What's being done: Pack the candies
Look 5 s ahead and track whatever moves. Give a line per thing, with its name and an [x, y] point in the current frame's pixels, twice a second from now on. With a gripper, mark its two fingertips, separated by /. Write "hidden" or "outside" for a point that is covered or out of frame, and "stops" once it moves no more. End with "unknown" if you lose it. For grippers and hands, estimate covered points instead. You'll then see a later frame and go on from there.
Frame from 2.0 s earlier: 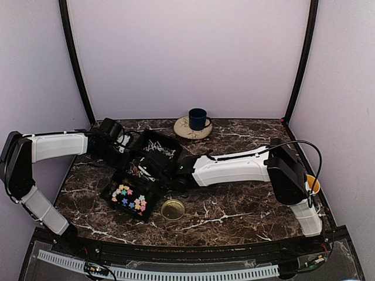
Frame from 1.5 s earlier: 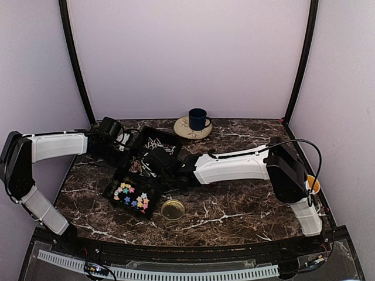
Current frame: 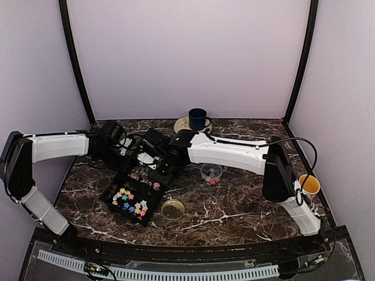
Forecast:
metal scoop: [144, 170] [144, 174] [148, 175] [148, 174] [149, 173] [153, 170] [162, 164] [181, 160] [202, 160] [219, 164] [219, 166]
robot's right gripper: [159, 177]/[160, 175] [155, 183]/[156, 181] [155, 182]/[156, 181] [155, 180]/[156, 178] [156, 179]/[157, 178] [162, 177]/[163, 176] [168, 172]/[169, 171] [193, 172]/[194, 171] [219, 164]/[220, 163] [233, 169]/[234, 168] [234, 171]/[235, 170]

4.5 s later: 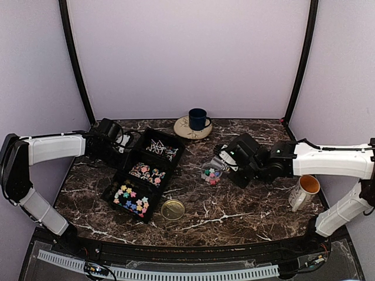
metal scoop: [220, 164] [219, 166] [216, 168] [214, 167] [213, 165] [166, 172] [152, 183] [144, 188] [139, 188] [139, 186] [140, 181]
robot's right gripper: [234, 170]/[235, 168] [233, 171]/[234, 169] [233, 171]/[234, 170] [232, 171]/[233, 169] [226, 159]/[227, 157] [192, 165]/[192, 162] [173, 175]/[173, 173] [174, 174]/[174, 173] [171, 174]/[170, 172] [163, 174]/[163, 172] [160, 177]/[160, 175]

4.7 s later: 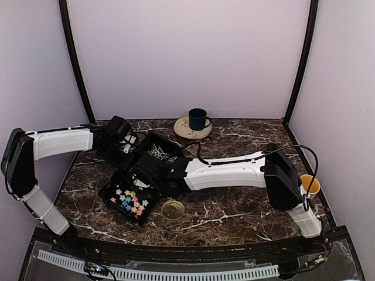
metal scoop: [139, 184] [140, 177] [143, 172] [148, 170] [149, 168] [150, 167] [152, 166] [162, 163] [183, 159] [208, 155] [216, 162]
robot's right gripper: [161, 175]/[161, 173] [156, 178]/[157, 176] [154, 180]/[155, 178] [155, 178]/[156, 177] [156, 178]/[157, 177] [158, 178]/[160, 176] [164, 178]/[165, 176] [170, 174]/[171, 173] [195, 173]/[197, 172] [222, 163]/[224, 162] [231, 169]/[232, 168]

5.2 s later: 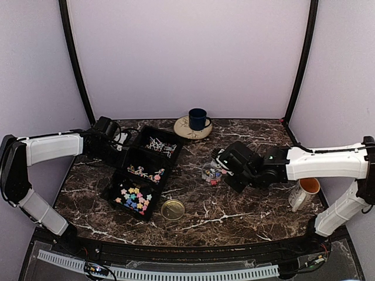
black three-compartment candy tray: [144, 172] [144, 172] [144, 172] [144, 172] [144, 172] [144, 172] [144, 174] [145, 179] [148, 181] [155, 175] [153, 178]
metal scoop: [217, 166] [217, 168] [217, 170] [217, 170] [216, 171] [214, 171] [212, 171] [206, 170] [190, 158] [191, 130] [193, 138]
robot's left gripper: [127, 163]/[129, 164] [127, 163]/[129, 164] [127, 163]/[129, 164] [127, 163]/[129, 164] [127, 163]/[129, 164] [127, 163]/[129, 164] [127, 164]/[130, 164] [129, 170]/[132, 171] [133, 172]/[135, 173] [141, 170]/[143, 170] [143, 172]/[144, 172]
robot's right gripper: [232, 172]/[233, 171] [234, 176]/[235, 174] [233, 176]/[234, 174] [234, 176]/[235, 175] [237, 174]/[238, 173] [235, 171]/[236, 169] [225, 168]/[226, 166] [219, 169]/[220, 167] [200, 165]/[201, 163] [203, 141]/[204, 139] [205, 143]/[207, 141]

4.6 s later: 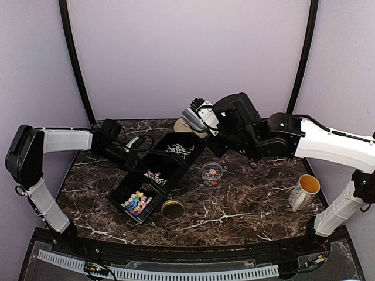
black three-compartment candy tray: [157, 174] [152, 180] [148, 182] [145, 183] [145, 184] [145, 184] [146, 185] [147, 185] [149, 182] stops
metal scoop: [195, 119] [193, 145] [187, 161] [179, 167] [172, 165] [164, 162] [167, 162] [169, 162] [175, 159] [180, 153] [194, 142]
robot's left gripper: [145, 170]/[146, 170] [140, 174]/[141, 174] [136, 172]/[138, 173] [133, 172]/[135, 173] [134, 171]/[136, 173] [133, 171]/[135, 172] [133, 173]/[135, 174] [135, 172]/[137, 173] [135, 170]/[137, 171] stops
robot's right gripper: [207, 131]/[209, 129] [206, 151]/[207, 149] [203, 170]/[203, 168] [199, 174]/[199, 172] [194, 174]/[195, 172] [185, 170]/[185, 169] [178, 171]/[179, 169] [181, 172]/[182, 171] [186, 168]/[187, 167] [190, 164]/[191, 162] [203, 153]/[204, 152]

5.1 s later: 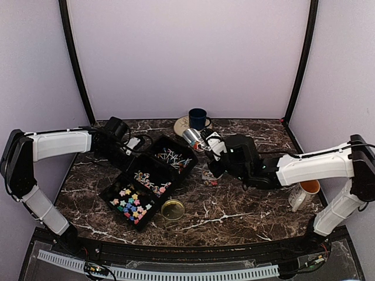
metal scoop: [196, 140] [212, 146] [215, 157] [218, 168] [217, 169] [217, 170] [213, 167] [195, 164] [177, 162] [166, 163] [157, 163]
robot's right gripper: [206, 152]/[208, 151] [223, 157]/[224, 156] [231, 167]/[232, 166] [232, 176]/[233, 174] [230, 177]/[231, 176] [234, 174]/[235, 173] [233, 172]/[234, 170] [212, 167]/[213, 166] [200, 168]/[201, 167] [192, 168]/[192, 167] [181, 169]/[181, 168]

